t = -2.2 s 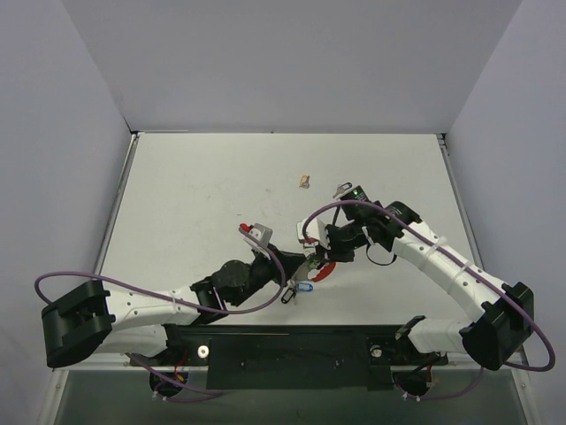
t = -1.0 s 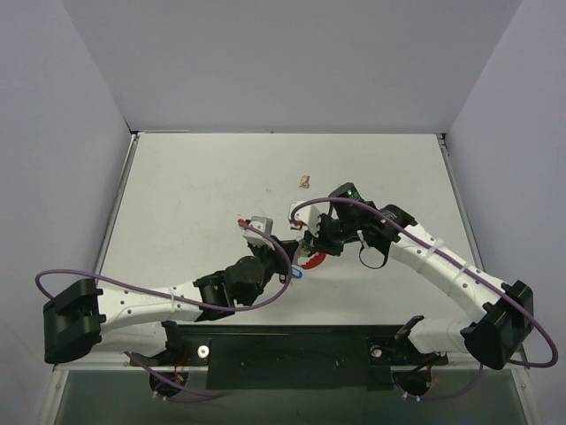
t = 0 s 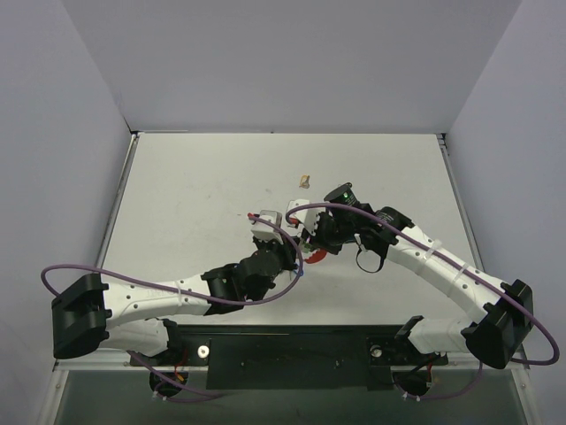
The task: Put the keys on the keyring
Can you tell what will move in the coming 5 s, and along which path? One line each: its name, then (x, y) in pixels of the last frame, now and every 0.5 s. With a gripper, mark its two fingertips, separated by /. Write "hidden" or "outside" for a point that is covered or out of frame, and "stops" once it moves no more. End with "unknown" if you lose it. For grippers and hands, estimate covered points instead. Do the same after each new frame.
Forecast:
keyring with keys and colored tags: (305, 255) (304, 257) (299, 260) (304, 256) (309, 262) (311, 270) (312, 270) (313, 271) (316, 273) (326, 278) (326, 281)
robot's left gripper: (297, 237)/(297, 237) (296, 237)/(296, 237) (289, 240)/(289, 240) (295, 233)/(295, 233) (305, 246)/(305, 246) (310, 250)/(310, 250) (311, 249)/(311, 249) (311, 250)/(311, 250) (306, 246)/(311, 256) (297, 249)/(306, 268) (316, 256)/(321, 267)
robot's right gripper: (313, 245)/(314, 241) (311, 248)/(311, 244) (312, 263)/(313, 250) (320, 252)/(319, 232) (326, 259)/(322, 240) (317, 252)/(315, 243) (314, 256)/(313, 251) (313, 255)/(313, 252) (315, 259)/(315, 256) (331, 268)/(330, 265) (338, 272)/(337, 269)

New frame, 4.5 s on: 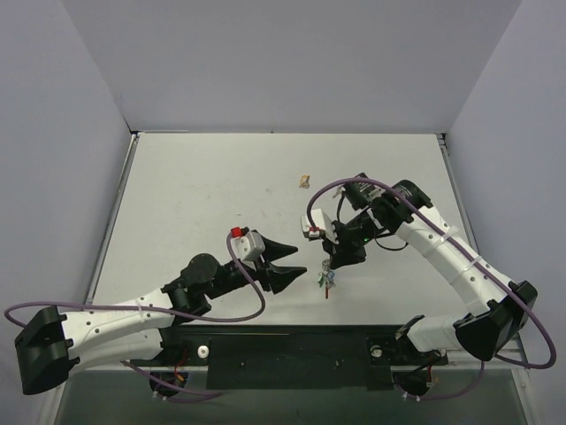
keyring with keys and colored tags: (326, 278) (326, 282) (326, 288) (329, 285) (328, 285) (326, 283) (319, 283) (311, 283) (312, 279) (299, 272) (276, 266)
robot's left gripper: (297, 249)/(306, 268) (317, 256)/(322, 267) (328, 261)/(330, 268) (332, 261)/(333, 266) (334, 266)/(334, 266) (321, 265)/(321, 265) (316, 263)/(316, 263) (314, 262)/(314, 262) (314, 262)/(314, 262) (295, 247)/(295, 247) (273, 242)/(273, 242)
robot's right gripper: (332, 268)/(331, 265) (338, 272)/(337, 269) (337, 273)/(336, 270) (337, 272)/(336, 269) (337, 272)/(336, 269) (345, 276)/(340, 254) (336, 274)/(330, 251) (327, 264)/(325, 247) (322, 261)/(320, 250) (347, 206)/(356, 204) (344, 181)/(353, 179)

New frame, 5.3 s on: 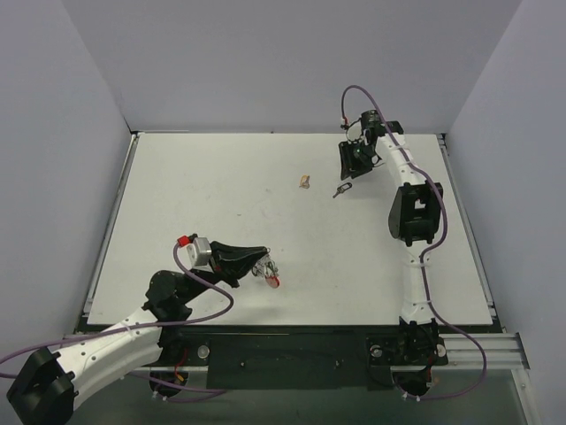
robot's right gripper: (342, 180)/(351, 178) (339, 181)/(346, 180) (337, 180)/(344, 180) (338, 181)/(345, 182) (337, 183)/(344, 185) (336, 185)/(341, 187) (334, 185)/(340, 187) (333, 184)/(343, 187) (338, 186)/(350, 184) (346, 194)/(346, 177) (345, 198)/(342, 187)

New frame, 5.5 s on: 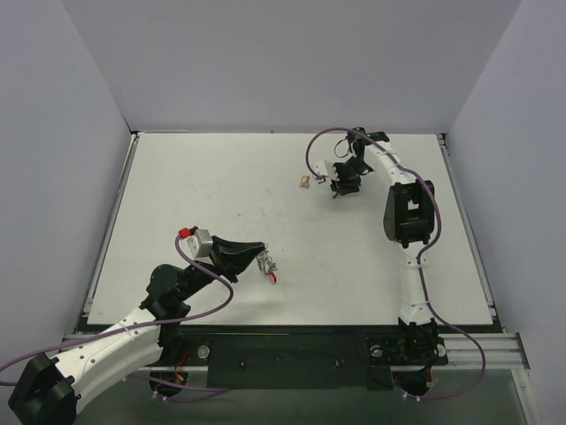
keyring with keys and colored tags: (267, 264) (267, 263) (267, 263) (267, 263) (268, 262) (268, 262) (273, 261) (294, 261) (308, 265) (314, 271) (311, 269)
key with black tag: (340, 190) (339, 190) (338, 189) (338, 189) (338, 190) (338, 191) (349, 194) (356, 224) (350, 247) (341, 260) (340, 256)
robot's left gripper: (263, 244)/(263, 244) (263, 244)/(263, 244) (264, 244)/(264, 244) (264, 244)/(264, 244) (264, 243)/(264, 243) (264, 243)/(264, 243) (269, 242)/(269, 242) (294, 237)/(294, 237) (315, 251)/(315, 251) (317, 257)/(317, 257) (313, 255)/(313, 255)
robot's right gripper: (341, 195)/(338, 186) (339, 193)/(337, 186) (338, 191)/(337, 186) (338, 189)/(337, 183) (338, 188)/(337, 183) (337, 187)/(337, 185) (352, 186)/(352, 184) (359, 222)/(359, 219) (354, 244)/(353, 241) (343, 256)/(342, 252) (344, 247)/(343, 244)

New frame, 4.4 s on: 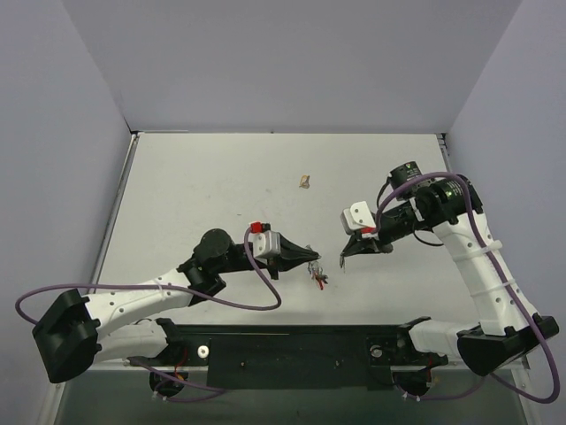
keyring with keys and colored tags: (317, 270) (311, 269) (310, 269) (309, 270) (308, 270) (308, 268) (307, 268) (300, 269) stops
key with black tag: (342, 261) (340, 256) hidden hidden hidden hidden (317, 262) (312, 260) (308, 259) stops
robot's left gripper: (318, 256)/(318, 256) (315, 256)/(315, 256) (307, 257)/(307, 257) (306, 255)/(306, 255) (312, 260)/(312, 260) (314, 258)/(314, 258) (303, 252)/(303, 252) (295, 248)/(295, 248) (297, 253)/(297, 253) stops
robot's right gripper: (344, 255)/(343, 251) (343, 251)/(342, 248) (353, 271)/(352, 267) (343, 259)/(342, 255) (338, 257)/(338, 254) (328, 258)/(328, 255) (320, 259)/(320, 255) (312, 254)/(312, 250) (310, 252)/(310, 248) (307, 255)/(307, 251) (307, 255)/(307, 252)

